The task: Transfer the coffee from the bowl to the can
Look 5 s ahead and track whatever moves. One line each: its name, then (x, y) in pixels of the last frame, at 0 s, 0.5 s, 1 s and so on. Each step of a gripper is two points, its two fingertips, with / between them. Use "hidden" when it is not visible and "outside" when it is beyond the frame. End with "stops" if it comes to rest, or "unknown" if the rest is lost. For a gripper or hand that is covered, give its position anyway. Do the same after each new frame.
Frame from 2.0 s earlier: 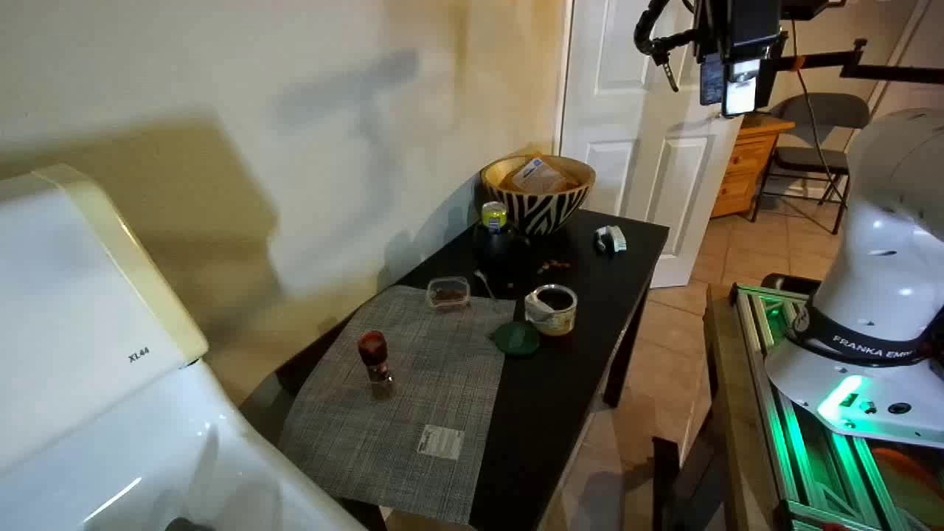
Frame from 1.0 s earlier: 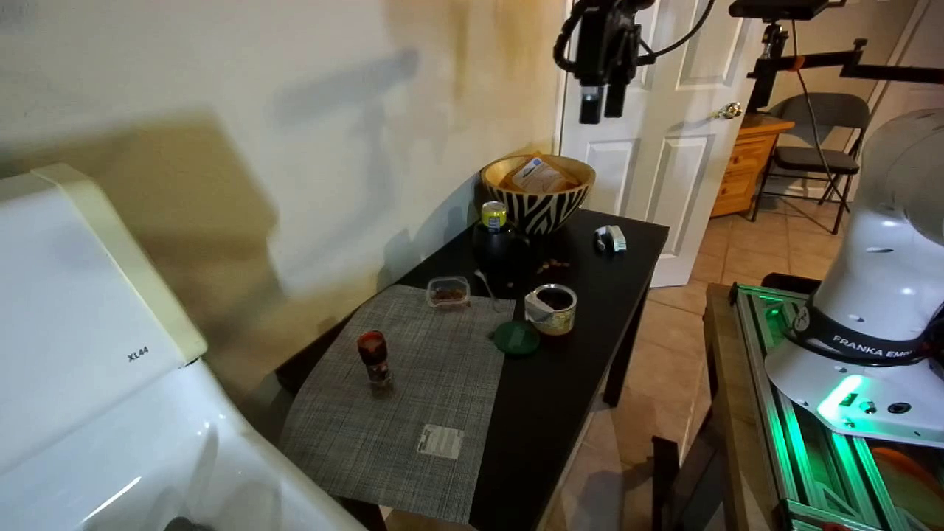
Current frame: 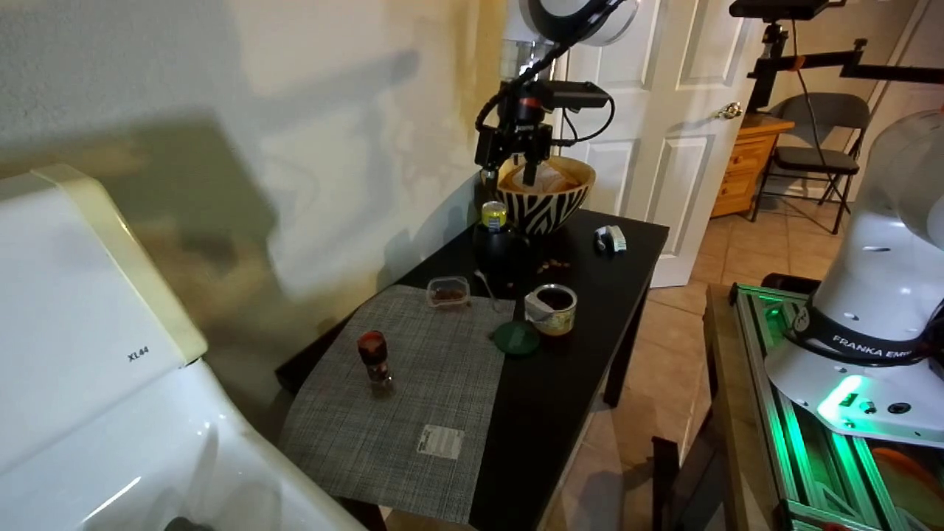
clear plastic container: (448, 294) (448, 294) (448, 294) (448, 294) (448, 294) (444, 291) (444, 273) (490, 258) (570, 239) (591, 236) (582, 249)
brown coffee beans: (447, 296) (447, 296) (447, 296) (447, 296) (447, 296) (444, 294) (444, 276) (490, 261) (570, 243) (591, 241) (582, 253)
gripper: (527, 185)/(493, 193) (506, 233)/(471, 241) (483, 260)/(456, 267) (476, 275)/(453, 282) (472, 284)/(453, 290) (464, 283)/(457, 285) (463, 260)/(457, 263) (508, 244)/(501, 246) (585, 225)/(580, 227) (601, 215)/(598, 219) (591, 226)/(587, 231)

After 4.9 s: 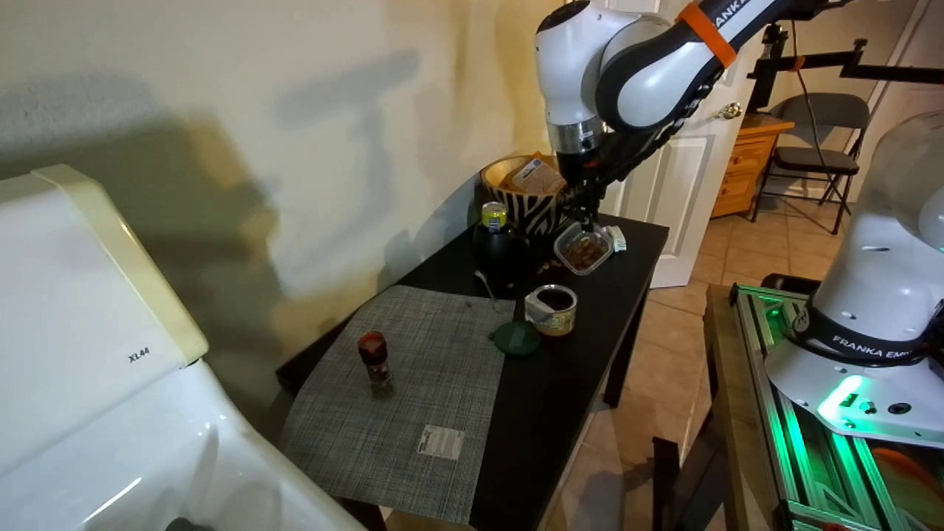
clear plastic container: (583, 248) (578, 251) (573, 249) (567, 251) (563, 250) (566, 241) (561, 235) (554, 232) (550, 228) (555, 219) (559, 210)
brown coffee beans: (583, 252) (578, 255) (573, 254) (568, 255) (564, 256) (562, 251) (559, 255) (557, 280) (555, 301) stops
gripper: (592, 223)/(588, 229) (588, 225)/(584, 231) (580, 222)/(575, 230) (572, 223)/(568, 231) (565, 221)/(562, 229) (565, 210)/(563, 219) (559, 204)/(557, 213) (556, 201)/(554, 210) (552, 196)/(549, 204) (590, 181)/(585, 189) (583, 181)/(576, 186)

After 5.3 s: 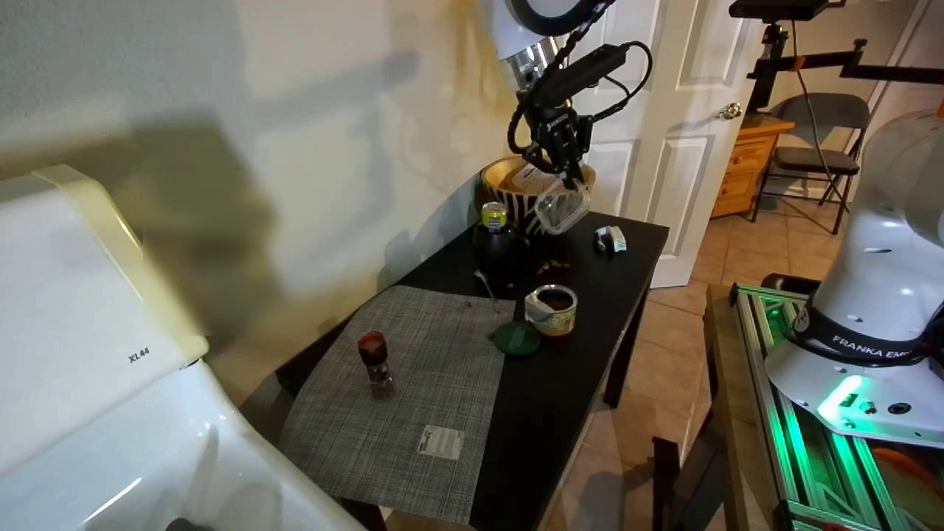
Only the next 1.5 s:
clear plastic container: (562, 205) (492, 229) (425, 263) (407, 292)
gripper: (579, 181)/(572, 186) (519, 217)/(511, 219) (444, 262)/(436, 262) (438, 288)/(430, 287)

